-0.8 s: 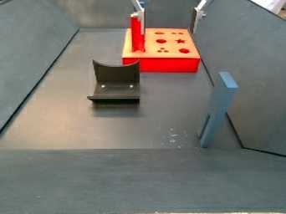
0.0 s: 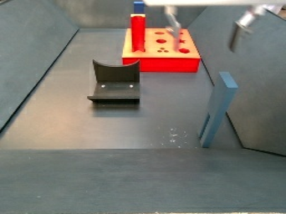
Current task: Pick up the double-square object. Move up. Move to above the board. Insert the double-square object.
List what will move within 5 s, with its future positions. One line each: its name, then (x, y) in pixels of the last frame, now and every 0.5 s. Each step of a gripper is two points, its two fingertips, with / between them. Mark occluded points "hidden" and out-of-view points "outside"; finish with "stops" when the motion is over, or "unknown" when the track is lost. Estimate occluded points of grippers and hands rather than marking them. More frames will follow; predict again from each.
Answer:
blue-gray double-square peg: (218, 109) (218, 109) (218, 109) (223, 110) (222, 110) (223, 106) (230, 94) (235, 73) (240, 47) (224, 23) (196, 5)
gripper: (182, 51)/(231, 52) (199, 71)/(252, 72) (200, 96)/(250, 96) (211, 101)/(241, 100) (213, 101)/(235, 101) (214, 102)/(236, 102) (221, 83)/(245, 84) (222, 63)/(250, 63) (229, 23)/(262, 23) outside outside

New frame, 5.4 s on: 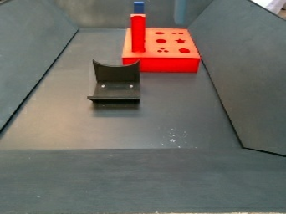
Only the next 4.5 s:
blue-gray double-square peg: (181, 2) (171, 0) hidden hidden hidden (143, 0) (143, 0) (142, 1) (137, 5) (136, 16)
gripper: outside outside outside outside outside outside outside outside outside outside/(134, 1)

